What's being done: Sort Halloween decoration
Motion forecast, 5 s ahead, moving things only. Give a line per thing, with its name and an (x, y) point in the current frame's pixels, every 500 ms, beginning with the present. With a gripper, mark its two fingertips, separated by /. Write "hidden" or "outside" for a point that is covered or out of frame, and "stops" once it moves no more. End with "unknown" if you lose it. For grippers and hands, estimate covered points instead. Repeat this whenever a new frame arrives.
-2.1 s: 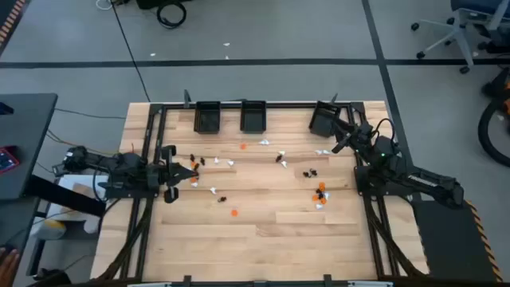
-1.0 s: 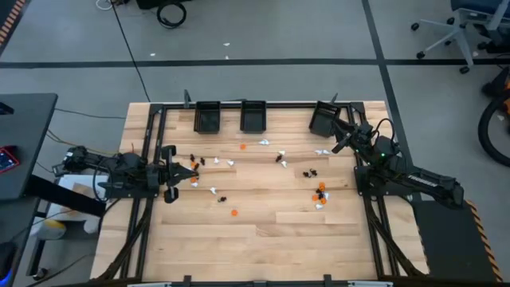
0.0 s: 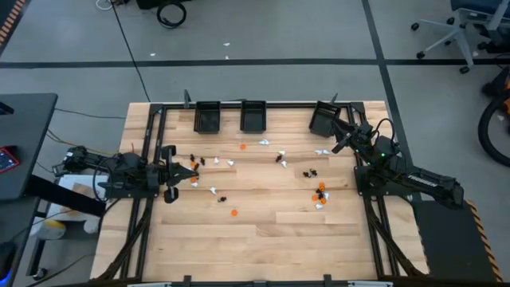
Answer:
robot's left gripper: (194, 176)/(194, 176) (194, 176)/(194, 176) (190, 172)/(189, 172) (193, 159)/(193, 159) (195, 145)/(195, 145) (207, 145)/(209, 150) (212, 145)/(215, 155) stops
robot's right gripper: (331, 121)/(335, 118) (331, 121)/(335, 118) (334, 118)/(338, 115) (331, 123)/(332, 120) (315, 134)/(316, 131) (297, 150)/(299, 146) (305, 169)/(310, 159) (306, 179)/(309, 170) (305, 181)/(306, 173) (307, 178)/(307, 177) (306, 167)/(306, 165)

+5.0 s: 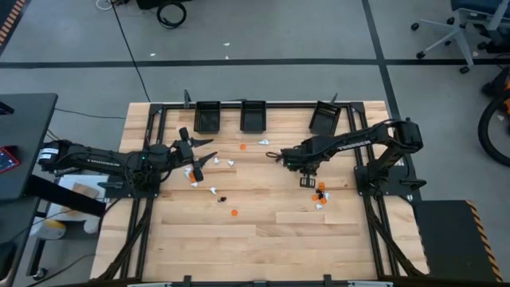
black plastic basket: (324, 120) (324, 120) (324, 120) (324, 120) (324, 120) (319, 121) (314, 123) (315, 121) stops
robot's right gripper: (306, 167)/(306, 165) (314, 131)/(315, 129) (322, 122)/(324, 120) (323, 119)/(326, 117) (313, 126)/(316, 120) (307, 135)/(306, 127) (310, 128)/(312, 120) (311, 115)/(315, 109) (315, 117)/(319, 110) (311, 134)/(315, 126) (314, 163)/(319, 157)

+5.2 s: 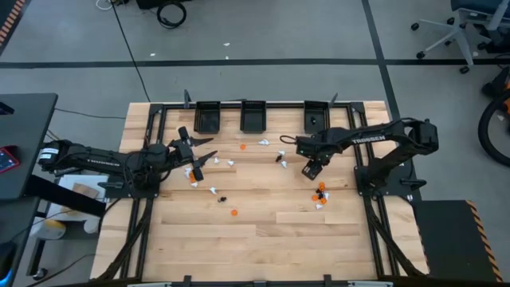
robot's right gripper: (314, 168)/(319, 163) (312, 176)/(316, 171) (313, 174)/(314, 173) (305, 147)/(306, 145) (311, 118)/(313, 117) (313, 119)/(315, 118) (311, 120)/(317, 115) (297, 129)/(302, 123) (279, 154)/(282, 146) (276, 162)/(276, 154) (278, 164)/(278, 158)

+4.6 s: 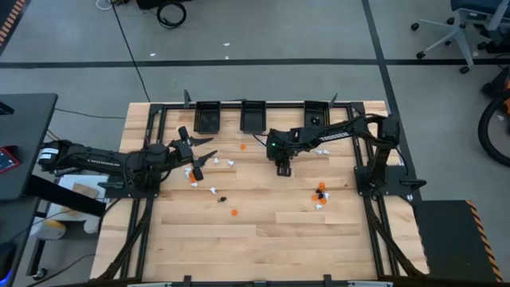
robot's left gripper: (213, 140)/(217, 151) (213, 141)/(217, 151) (213, 141)/(217, 151) (213, 141)/(217, 151) (213, 141)/(217, 151) (213, 141)/(217, 151) (214, 141)/(217, 151) (213, 141)/(217, 151) (217, 157)/(219, 167) (230, 158)/(231, 167) (237, 156)/(237, 165)
robot's right gripper: (276, 164)/(276, 156) (279, 164)/(278, 159) (281, 160)/(281, 158) (291, 143)/(291, 141) (307, 121)/(308, 118) (312, 115)/(313, 113) (313, 127)/(316, 123) (308, 124)/(311, 119) (273, 139)/(276, 134) (259, 157)/(261, 150) (259, 156)/(260, 150)

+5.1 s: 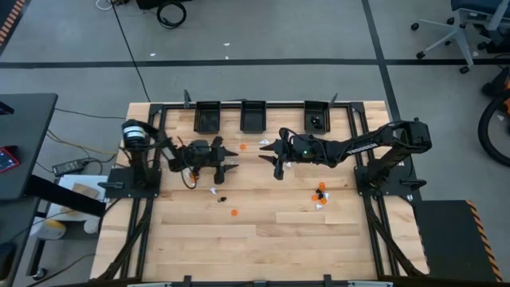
small white ghost: (230, 163) (230, 163) (230, 163) (231, 162) hidden hidden hidden hidden (254, 124) stops
robot's left gripper: (239, 157)/(239, 166) (237, 159)/(238, 166) (236, 163)/(236, 164) (240, 161)/(240, 163) (257, 153)/(257, 154) (267, 124)/(267, 125) (259, 115)/(260, 116) (255, 111)/(258, 114) (257, 110)/(260, 116) (249, 140)/(251, 147) (240, 156)/(242, 164)
robot's right gripper: (259, 156)/(260, 149) (259, 158)/(260, 151) (259, 158)/(260, 152) (266, 153)/(268, 146) (276, 147)/(279, 140) (283, 145)/(286, 139) stops

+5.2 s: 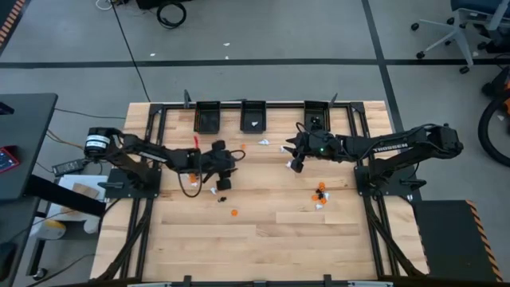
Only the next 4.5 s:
robot's left gripper: (237, 161)/(238, 169) (266, 165)/(267, 173) (287, 159)/(288, 168) (294, 157)/(295, 166) (292, 162)/(292, 168) (292, 163)/(292, 166) (288, 162)/(288, 166) (284, 151)/(284, 155) (267, 120)/(268, 124) (256, 113)/(258, 116)

